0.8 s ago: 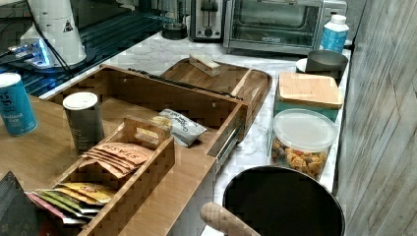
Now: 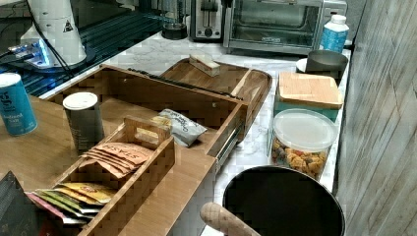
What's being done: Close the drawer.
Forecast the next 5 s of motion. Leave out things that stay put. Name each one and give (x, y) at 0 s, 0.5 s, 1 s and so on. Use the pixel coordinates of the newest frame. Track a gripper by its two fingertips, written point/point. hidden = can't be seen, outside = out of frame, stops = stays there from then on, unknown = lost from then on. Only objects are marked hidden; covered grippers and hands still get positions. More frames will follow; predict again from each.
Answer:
wooden drawer with black handle: (155, 117) (155, 117) (155, 117) (155, 117) (155, 117) (153, 120) (149, 124) (134, 138) (123, 148) (113, 158) (111, 160)
gray snack packet: (179, 127) (179, 127) (179, 127) (179, 127) (179, 127) (177, 129) (173, 133) hidden hidden hidden hidden
black robot gripper: outside (231, 32)/(235, 31) (222, 50)/(226, 49) (213, 66)/(217, 66) (204, 83)/(208, 83) (193, 92)/(197, 91) (180, 95)/(184, 94) (178, 109)/(182, 109) (167, 119)/(170, 118) (153, 127)/(157, 126) (151, 128)/(155, 128)

